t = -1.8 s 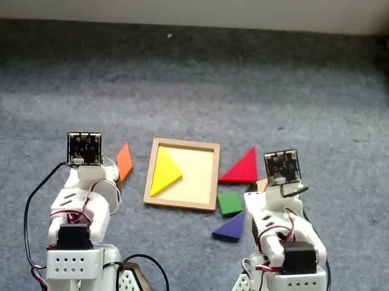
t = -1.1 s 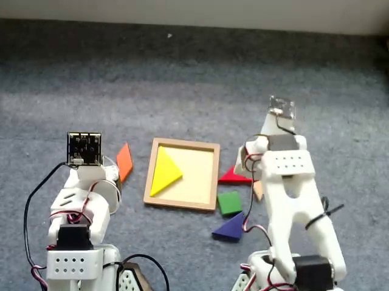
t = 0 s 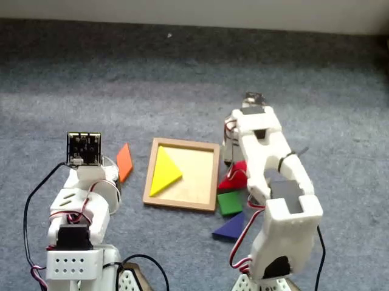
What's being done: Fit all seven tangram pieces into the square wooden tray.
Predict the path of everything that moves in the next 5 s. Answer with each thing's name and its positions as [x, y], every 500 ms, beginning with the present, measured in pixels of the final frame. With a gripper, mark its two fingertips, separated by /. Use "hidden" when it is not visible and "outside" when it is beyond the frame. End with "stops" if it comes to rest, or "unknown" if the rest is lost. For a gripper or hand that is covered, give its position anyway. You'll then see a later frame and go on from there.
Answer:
large red triangle: [239, 178] [237, 189] [237, 189] [237, 189] [237, 189] [235, 188] [232, 187] stops
green square: [230, 203] [230, 215] stops
dark purple triangle: [232, 229] [233, 234] stops
right gripper: [228, 164]/[250, 167] [238, 158]/[257, 162] [239, 160]/[257, 160] [235, 182]/[250, 181] [232, 192]/[244, 190] [225, 192]/[238, 190] [218, 189]/[232, 186] [222, 185]/[236, 182] [214, 180]/[231, 179] [217, 184]/[233, 183] [222, 186]/[238, 185]

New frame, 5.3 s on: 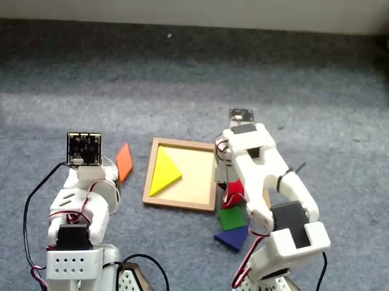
large red triangle: [232, 187] [229, 184] [225, 181] [224, 180] [223, 179] [223, 179] [211, 182] [195, 187] [182, 190] [180, 190] [178, 190]
right gripper: [222, 187]/[238, 185] [215, 187]/[229, 183] [209, 188]/[219, 181] [214, 186]/[224, 179] [227, 182]/[238, 177] [239, 177]/[252, 175] [232, 178]/[245, 175] [220, 179]/[232, 176] [211, 181]/[222, 177] [212, 182]/[223, 178] [213, 183]/[224, 179]

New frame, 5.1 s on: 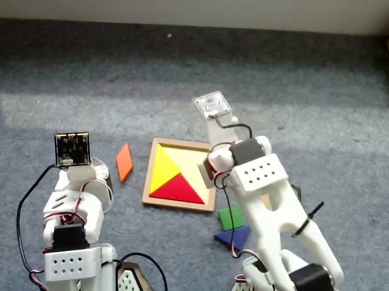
green square: [232, 218] [232, 218] [232, 218] [231, 218] [231, 218] [230, 211] [218, 181] [202, 166] [199, 169] stops
right gripper: [213, 184]/[224, 179] [219, 206]/[235, 199] [217, 216]/[242, 210] [218, 220]/[242, 213] [219, 223]/[241, 216] [219, 216]/[241, 209] [207, 186]/[229, 179] [191, 171]/[213, 163] [188, 176]/[209, 166] [189, 175]/[208, 165] [194, 167]/[210, 159]

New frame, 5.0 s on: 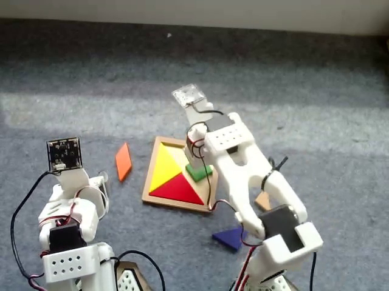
right gripper: [194, 167]/[210, 159] [191, 174]/[205, 167] [196, 175]/[208, 167] [230, 171]/[244, 169] [243, 176]/[263, 176] [248, 189]/[269, 190] [249, 199]/[269, 198] [250, 199]/[269, 198] [250, 194]/[271, 193] [247, 202]/[269, 199] [245, 210]/[267, 205]

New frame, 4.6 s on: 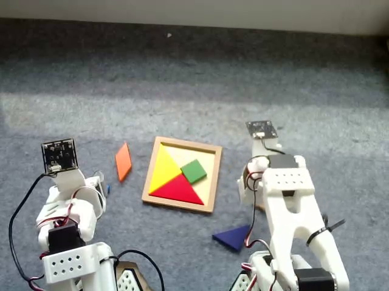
small tan triangle: [263, 204] hidden hidden hidden hidden hidden hidden [205, 190] stops
right gripper: [246, 204]/[269, 201] [244, 212]/[267, 206] [246, 209]/[267, 204] [249, 206]/[267, 202] [251, 205]/[267, 201] [245, 200]/[261, 196] [217, 191]/[232, 185] [200, 181]/[216, 176] [188, 187]/[206, 186] [190, 190]/[208, 188] [191, 190]/[208, 187]

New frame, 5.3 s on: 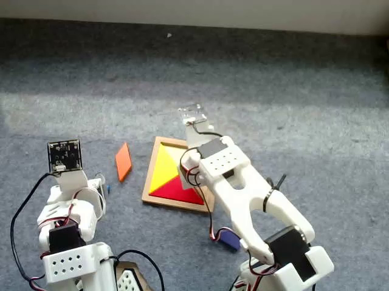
left gripper: [103, 194]/[91, 195] [103, 194]/[91, 195] [103, 194]/[91, 195] [103, 194]/[91, 195] [100, 195]/[88, 195] [97, 195]/[81, 194] [110, 194]/[83, 190] [113, 192]/[86, 189] [112, 187]/[85, 187] [108, 187]/[86, 186] [105, 188]/[87, 186]
right gripper: [191, 189]/[207, 184] [187, 184]/[203, 180] [190, 187]/[204, 182] [199, 182]/[212, 177] [230, 166]/[244, 166] [250, 158]/[264, 162] stops

